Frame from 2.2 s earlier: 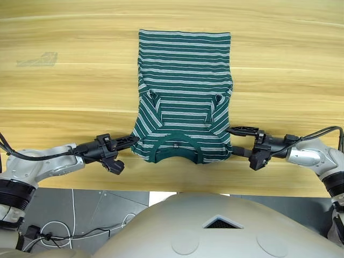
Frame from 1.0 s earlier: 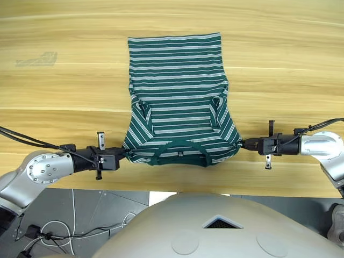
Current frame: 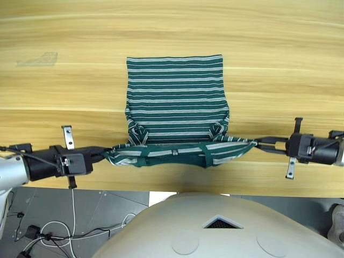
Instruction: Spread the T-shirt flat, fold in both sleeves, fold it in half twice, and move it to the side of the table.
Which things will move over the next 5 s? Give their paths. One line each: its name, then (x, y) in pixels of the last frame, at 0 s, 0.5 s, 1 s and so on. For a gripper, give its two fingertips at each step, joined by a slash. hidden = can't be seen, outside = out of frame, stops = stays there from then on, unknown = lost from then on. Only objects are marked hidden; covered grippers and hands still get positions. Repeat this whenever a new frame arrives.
green striped T-shirt: (178, 113) (176, 94) (174, 83) (174, 82) (181, 80) (270, 76) (245, 89) (219, 102) stops
left gripper: (113, 149)/(113, 152) (120, 96)/(120, 99) (116, 54)/(119, 60) (94, 26)/(104, 40) (74, 0)/(105, 0) (95, 4)/(121, 22) (103, 12)/(128, 30) (111, 19)/(135, 37) (149, 83)/(151, 95) (166, 113)/(161, 122) (177, 118)/(172, 128)
right gripper: (251, 144)/(251, 141) (239, 91)/(240, 88) (233, 55)/(236, 50) (235, 44)/(243, 35) (213, 68)/(214, 63) (301, 71)/(303, 67) (258, 100)/(259, 94) (215, 129)/(215, 120) (225, 145)/(230, 130) (237, 152)/(241, 135) (236, 152)/(239, 136)

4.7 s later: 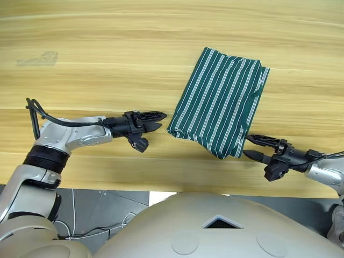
green striped T-shirt: (219, 102) (219, 102) (219, 102) (219, 102) (203, 111) (192, 135) (196, 118) (191, 112) (190, 112) (183, 108) (291, 91)
left gripper: (167, 115)/(162, 125) (183, 120)/(178, 130) (181, 124)/(179, 127) (181, 121)/(178, 125) (158, 142)/(157, 145) (161, 173)/(161, 176) (162, 123)/(163, 126) (133, 80)/(140, 90) (76, 28)/(101, 38) (64, 36)/(90, 40) (73, 45)/(97, 48)
right gripper: (242, 152)/(245, 137) (231, 152)/(234, 136) (230, 149)/(231, 137) (228, 147)/(227, 145) (229, 152)/(229, 149) (231, 158)/(231, 155) (229, 102)/(230, 98) (221, 65)/(230, 54) (198, 85)/(210, 62) (161, 94)/(162, 73) (301, 82)/(306, 75)

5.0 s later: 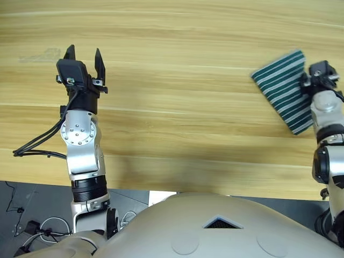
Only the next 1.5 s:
green striped T-shirt: (291, 91) (321, 104) (326, 104) (326, 104)
left gripper: (73, 45)/(97, 48) (85, 52)/(108, 55) (88, 45)/(112, 48) (97, 27)/(124, 32)
right gripper: (301, 82)/(306, 75) (332, 99)/(338, 94) (326, 85)/(335, 79) (266, 32)/(297, 27)

